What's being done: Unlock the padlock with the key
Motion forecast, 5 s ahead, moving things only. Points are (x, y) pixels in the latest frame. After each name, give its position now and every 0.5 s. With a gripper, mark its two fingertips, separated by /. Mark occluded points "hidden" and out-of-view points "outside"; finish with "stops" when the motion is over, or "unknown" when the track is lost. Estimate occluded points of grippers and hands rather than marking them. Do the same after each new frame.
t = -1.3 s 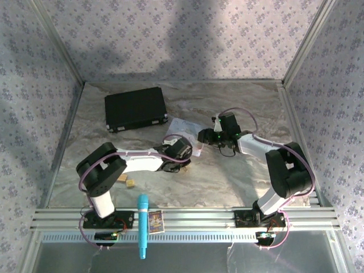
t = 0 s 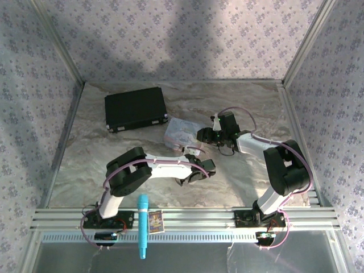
light blue and pink tin box: (184, 135) (185, 135) (186, 135) (187, 135) (187, 135) (187, 135) (187, 135) (188, 135) (193, 134) (199, 134) (202, 133)
small brass padlock: hidden hidden (178, 163) (178, 163) (177, 163) (177, 163) (177, 163) (179, 162) (185, 159) (191, 156) (198, 153)
robot's left gripper: (175, 164)/(177, 165) (177, 165)/(181, 167) (166, 150)/(188, 155) (153, 148)/(175, 148) (148, 152)/(168, 147) (146, 155)/(166, 148) (146, 154)/(166, 148) (145, 151)/(165, 146) (161, 129)/(178, 139) (181, 138)/(186, 149) (188, 139)/(190, 144)
robot's right gripper: (198, 137)/(205, 139) (199, 136)/(206, 139) (201, 134)/(211, 136) (195, 138)/(208, 138) (179, 159)/(189, 158) (174, 160)/(183, 159) (176, 160)/(181, 159) (179, 160)/(181, 160) (186, 158)/(187, 158) (192, 156)/(193, 156) (198, 152)/(198, 153)

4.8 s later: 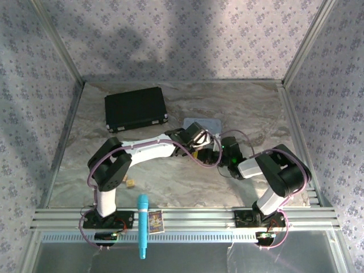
small brass padlock: (195, 154) (204, 151) (209, 150) (214, 150) (217, 155) (221, 161) (225, 166) stops
robot's left gripper: (187, 138)/(190, 145) (189, 139)/(191, 144) (191, 140)/(193, 145) (192, 140)/(194, 145) (192, 140)/(194, 145) (188, 138)/(193, 148) (187, 138)/(194, 150) (184, 135)/(192, 146) (180, 138)/(189, 150) (177, 139)/(187, 150) (150, 125)/(171, 131)
robot's right gripper: (196, 154)/(197, 154) (205, 150)/(206, 150) (209, 150)/(209, 150) (215, 148)/(216, 149) (217, 154)/(217, 155) (222, 159)/(222, 159) (226, 165)/(231, 168) (222, 162)/(233, 166) (217, 158)/(225, 159) (218, 161)/(224, 161) (216, 150)/(229, 149)

